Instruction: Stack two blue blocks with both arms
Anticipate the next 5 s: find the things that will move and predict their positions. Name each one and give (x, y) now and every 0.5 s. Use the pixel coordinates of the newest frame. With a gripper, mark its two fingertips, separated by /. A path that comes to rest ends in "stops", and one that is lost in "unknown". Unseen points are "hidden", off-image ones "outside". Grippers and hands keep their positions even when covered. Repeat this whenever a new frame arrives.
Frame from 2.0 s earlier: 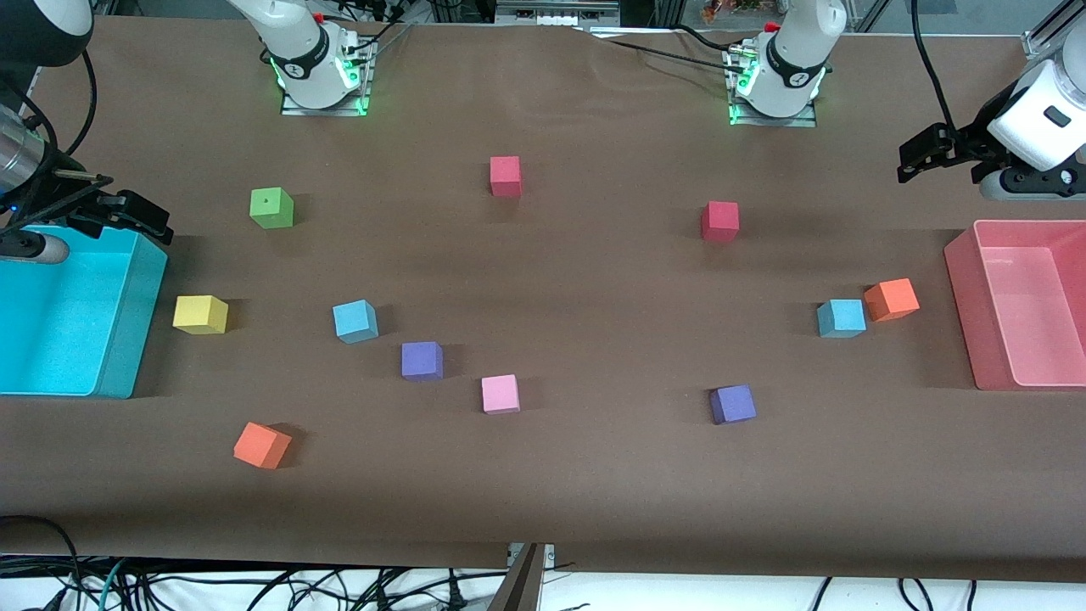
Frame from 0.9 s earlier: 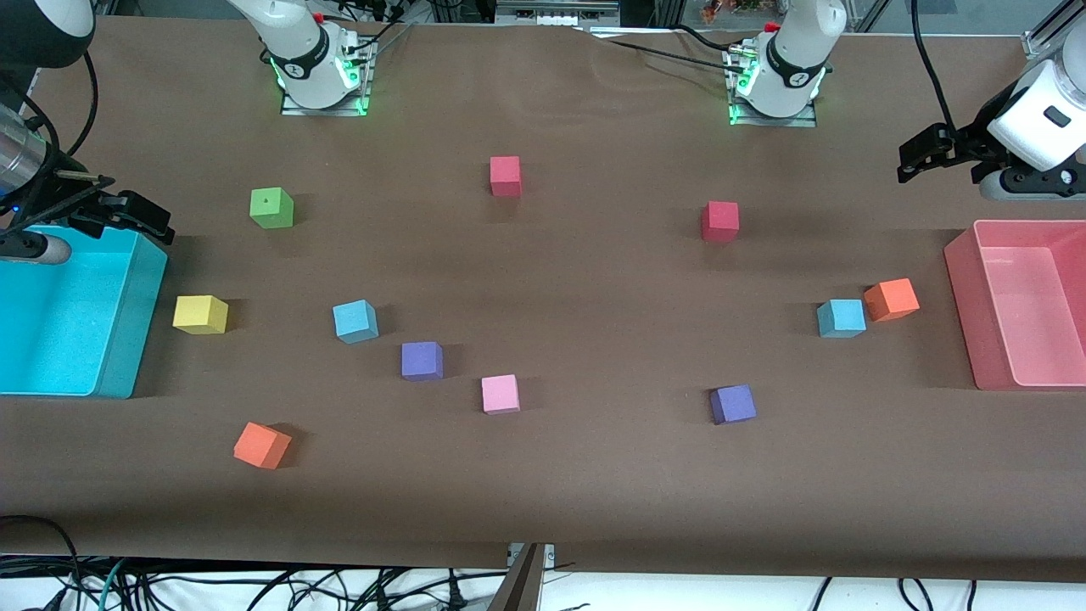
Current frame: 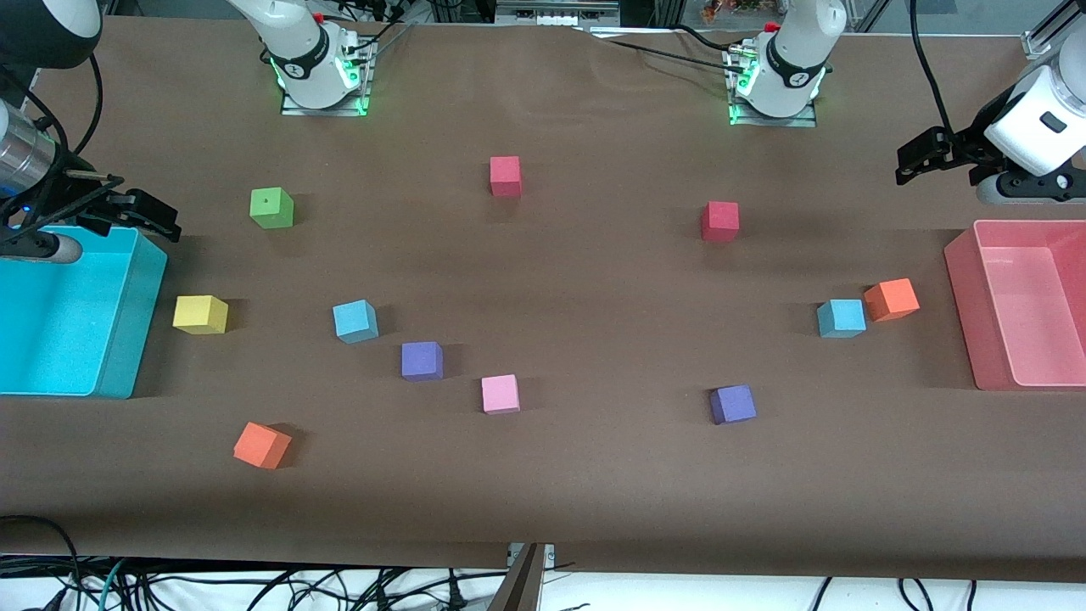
light blue block: (355, 321) (355, 321) (355, 321) (355, 321) (355, 321) (355, 321) (354, 324) (373, 313) (419, 284) (465, 271) (513, 269)
robot's left gripper: (901, 178)/(968, 178) (900, 178)/(968, 178) (900, 178)/(967, 178) (900, 178)/(966, 178) (895, 189)/(960, 189) (888, 207)/(951, 206) (887, 204)/(950, 203) (897, 191)/(962, 190) (897, 191)/(962, 190) (897, 193)/(962, 192) (894, 206)/(958, 206)
robot's right gripper: (111, 230)/(175, 236) (134, 225)/(197, 228) (185, 231)/(247, 229) (268, 275)/(321, 268) (312, 307)/(357, 295) (333, 324)/(375, 311) (344, 327)/(371, 318) (315, 317)/(345, 307) (364, 277)/(397, 274) (490, 261)/(519, 260) (521, 264)/(549, 261)

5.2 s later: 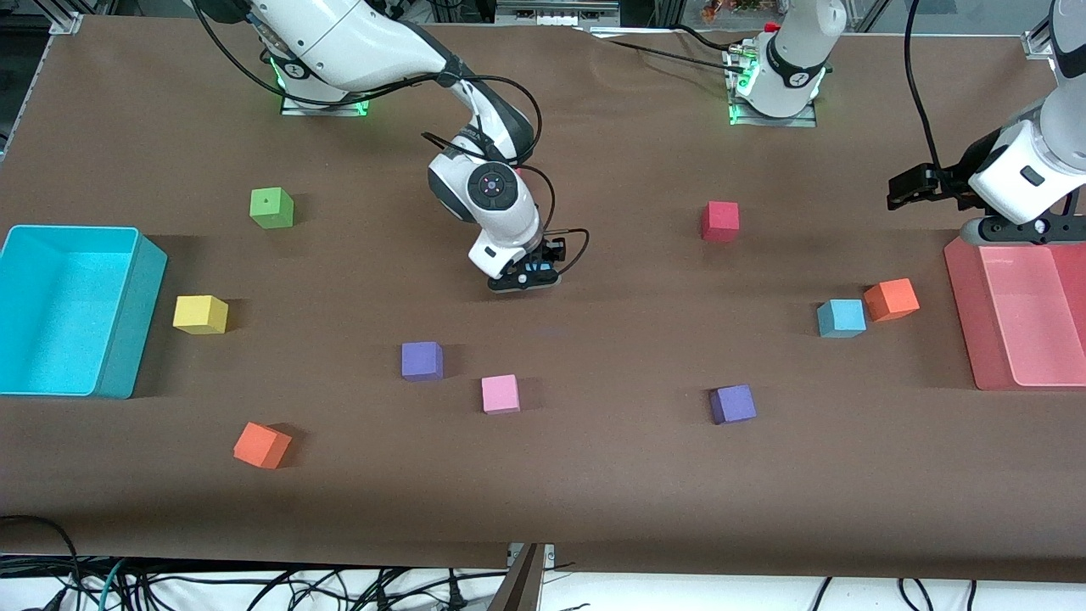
light blue block: (842, 317) (842, 317) (842, 317) (842, 317) (842, 317) (840, 317) (839, 318) (849, 321) (794, 308) (682, 282) (592, 264)
robot's left gripper: (892, 202)/(956, 202) (887, 209)/(950, 208) (862, 257)/(920, 258) (840, 301)/(891, 303) (822, 310)/(866, 312) (815, 308)/(858, 311) (818, 308)/(860, 313) (829, 314)/(856, 316) (809, 302)/(839, 307) (660, 266)/(692, 264) (567, 252)/(596, 245)
robot's right gripper: (522, 268)/(550, 265) (517, 273)/(561, 267) (480, 249)/(526, 230) (466, 242)/(499, 210) (475, 255)/(498, 217) (484, 264)/(503, 225) (499, 265)/(514, 225) stops

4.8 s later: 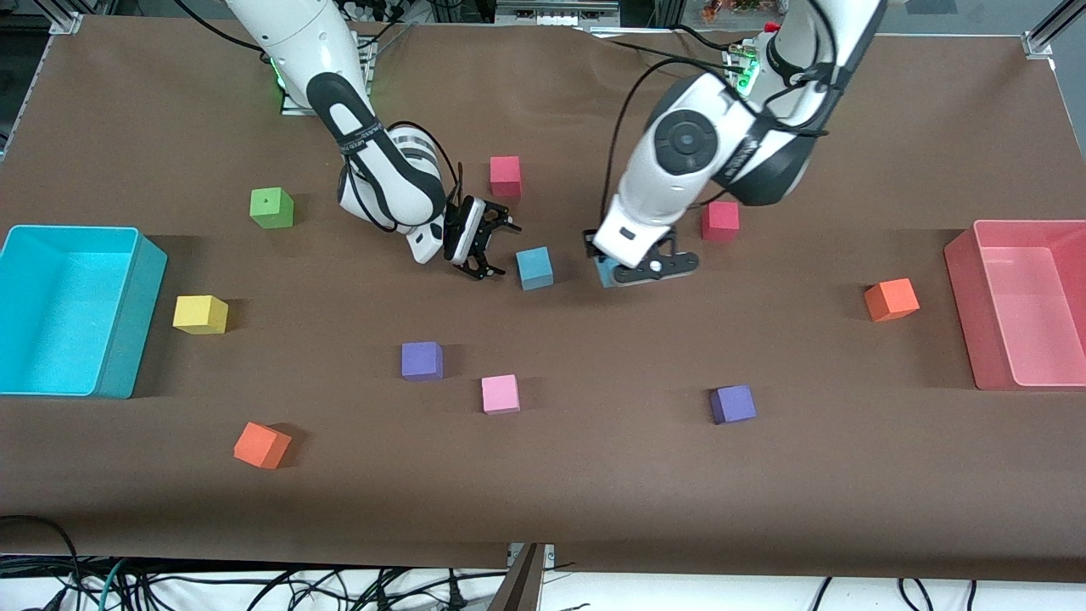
light blue block: (614, 266) (547, 259) (536, 255) stops
robot's left gripper: (598, 256)/(628, 250) (531, 248)/(559, 240) (521, 250)/(548, 241) (519, 253)/(546, 245) (509, 258)/(551, 244) (505, 256)/(550, 242) (598, 257)/(651, 242) (795, 246)/(855, 232) (873, 236)/(938, 230) (868, 243)/(934, 240) (866, 244)/(932, 241)
robot's right gripper: (504, 270)/(519, 230) (504, 270)/(519, 230) (504, 270)/(519, 230) (504, 270)/(519, 231) (504, 270)/(519, 231) (501, 275)/(516, 235) (493, 264)/(511, 224) (467, 239)/(481, 199) (382, 218)/(402, 180) (245, 208)/(296, 187) (83, 192)/(156, 193)

